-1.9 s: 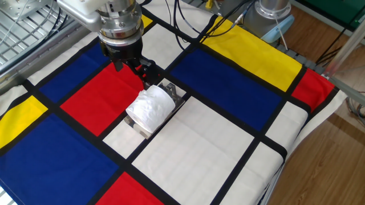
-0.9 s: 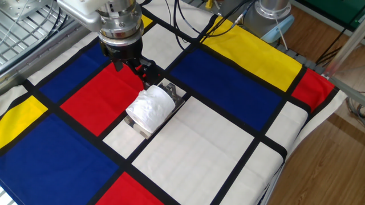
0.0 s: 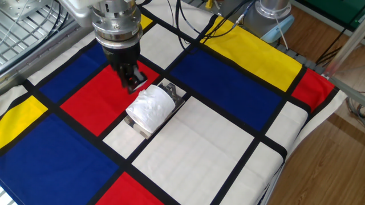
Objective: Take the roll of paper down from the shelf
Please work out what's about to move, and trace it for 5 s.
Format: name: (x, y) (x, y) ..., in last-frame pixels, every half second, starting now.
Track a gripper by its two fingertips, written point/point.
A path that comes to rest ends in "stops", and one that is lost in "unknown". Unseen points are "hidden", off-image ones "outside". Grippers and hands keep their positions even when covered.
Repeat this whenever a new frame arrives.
black two-finger gripper: (124, 87)/(130, 93) (124, 89)/(126, 91) (125, 86)/(127, 87) (127, 85)/(129, 87) (125, 85)/(126, 87) (123, 85)/(125, 87) (128, 83)/(129, 85) (132, 82)/(134, 83) (137, 80)/(138, 81) stops

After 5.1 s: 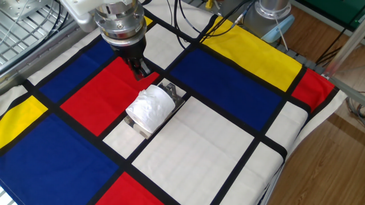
black two-finger gripper: (136, 79)/(138, 81) (136, 80)/(137, 81) (135, 84)/(137, 86) (131, 83)/(140, 91) (119, 77)/(142, 95) (115, 77)/(140, 94) (117, 77)/(141, 94) (119, 80)/(142, 96) (124, 86)/(147, 102) (126, 85)/(149, 100) (127, 85)/(151, 100)

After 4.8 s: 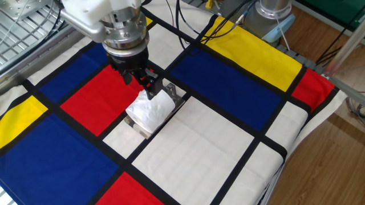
black two-finger gripper: (127, 84)/(150, 99) (127, 87)/(152, 102) (127, 89)/(153, 105) (128, 88)/(154, 104) (131, 91)/(156, 107) (132, 92)/(157, 108) stops

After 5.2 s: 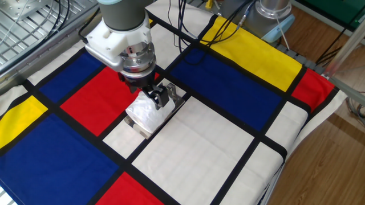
white paper roll: (151, 108) (151, 108) (151, 108) (151, 108) (151, 108) (151, 108) (150, 110) (150, 110) (149, 113) (147, 117) (144, 120)
black two-finger gripper: (133, 93)/(158, 109) (133, 91)/(158, 108) (134, 95)/(159, 112) (136, 99)/(160, 115) (136, 99)/(160, 115) (135, 97)/(159, 113) (141, 103)/(156, 113) (143, 104)/(155, 113) (142, 106)/(153, 115) (140, 110)/(151, 118) (138, 113)/(149, 122)

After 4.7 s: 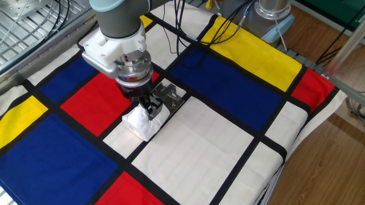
white paper roll: (146, 118) (143, 121) (141, 125) (139, 127) (136, 128) (134, 129) (134, 129) (133, 131) (130, 134) stops
black two-finger gripper: (139, 111)/(151, 120) (136, 114)/(148, 123) (134, 117)/(145, 126) (132, 120)/(143, 129) (129, 120)/(141, 130) (127, 121)/(138, 130) (127, 123)/(138, 132) (126, 124)/(137, 133) (123, 127)/(135, 136) stops

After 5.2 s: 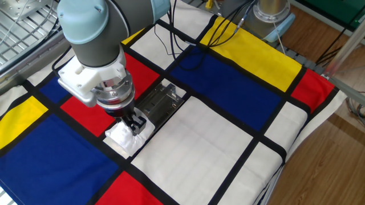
white paper roll: (130, 133) (130, 133) (128, 132) (127, 131) (125, 131) (124, 132) (123, 134) (121, 140) (119, 143) (115, 149) (113, 153)
black two-finger gripper: (123, 126)/(135, 136) (123, 126)/(134, 135) (121, 126)/(133, 135) (120, 125)/(131, 134) (118, 125)/(130, 134) (117, 126)/(128, 135) (116, 128)/(127, 137) (112, 134)/(123, 143) (110, 138)/(121, 147) (105, 144)/(116, 153) (103, 148)/(113, 157)

